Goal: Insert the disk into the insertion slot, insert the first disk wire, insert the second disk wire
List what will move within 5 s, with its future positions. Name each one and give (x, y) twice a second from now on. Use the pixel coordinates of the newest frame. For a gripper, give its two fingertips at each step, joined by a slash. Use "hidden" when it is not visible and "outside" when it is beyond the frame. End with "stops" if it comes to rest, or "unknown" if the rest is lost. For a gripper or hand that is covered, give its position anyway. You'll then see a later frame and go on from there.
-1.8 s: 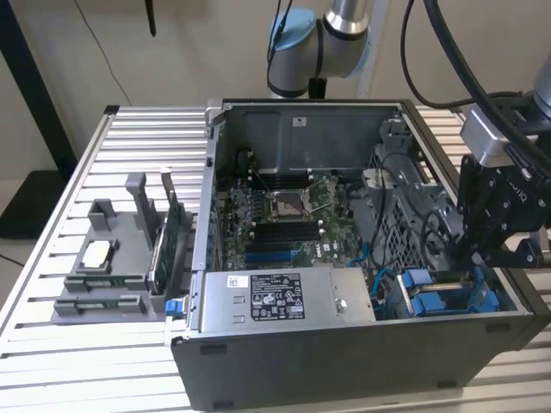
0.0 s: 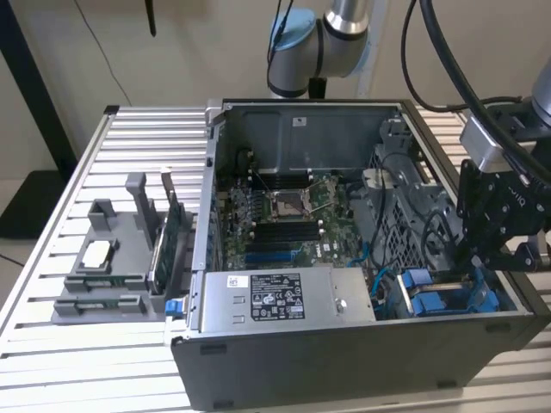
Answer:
black Robotiq gripper: (454, 262)/(461, 272) (454, 262)/(461, 272) (453, 262)/(460, 273) (452, 263)/(459, 275) (451, 264)/(458, 275) (452, 260)/(460, 273) (454, 254)/(464, 270) (456, 247)/(468, 266) (458, 243)/(470, 264) stops

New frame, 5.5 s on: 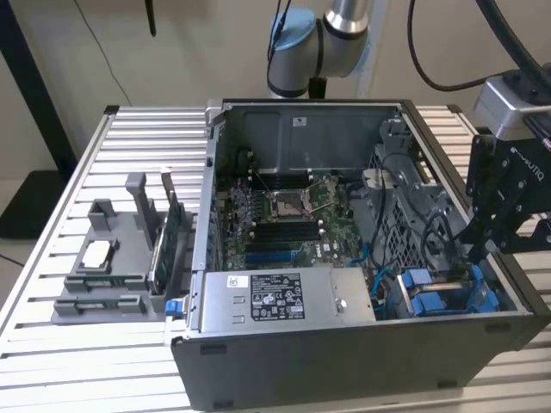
black Robotiq gripper: (461, 238)/(474, 260) (466, 236)/(477, 256) (470, 233)/(480, 252) (474, 231)/(484, 249) (479, 232)/(485, 248) (480, 233)/(485, 248) (480, 233)/(485, 249) (480, 233)/(485, 249) (481, 235)/(485, 250) stops

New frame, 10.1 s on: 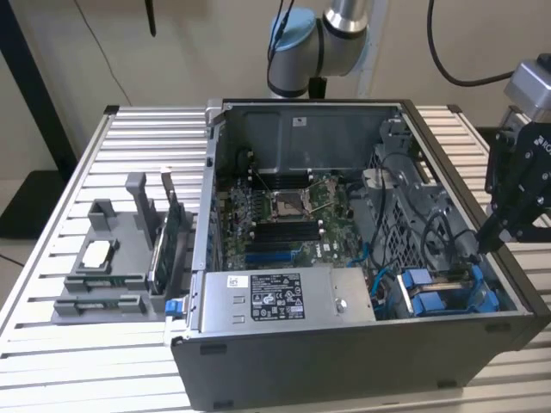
black disk cable: (445, 237) (444, 237) (441, 235) (438, 235) (435, 233) (431, 232) (429, 231) (427, 232) stops
black Robotiq gripper: (479, 239)/(483, 250) (478, 237)/(482, 249) (472, 234)/(477, 246) (466, 231)/(471, 244) (459, 227)/(464, 239) (452, 223)/(458, 235) (446, 221)/(452, 233) (440, 223)/(446, 234) (439, 226)/(445, 237) stops

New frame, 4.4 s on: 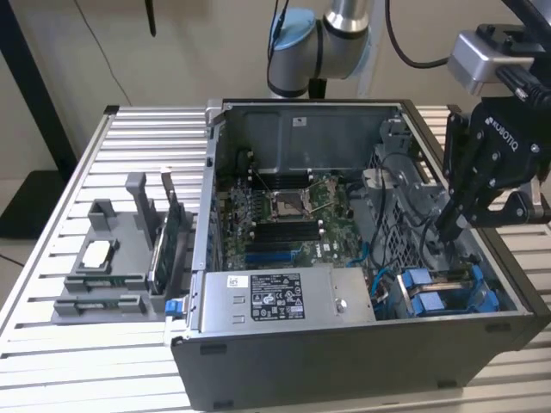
black Robotiq gripper: (437, 228)/(443, 239) (437, 229)/(443, 240) (437, 229)/(443, 240) (436, 231)/(442, 242) (433, 235)/(439, 246) (430, 239)/(435, 250) (430, 240)/(435, 251) (430, 240)/(435, 252) (430, 242)/(435, 253) (430, 244)/(435, 255) (430, 246)/(435, 257)

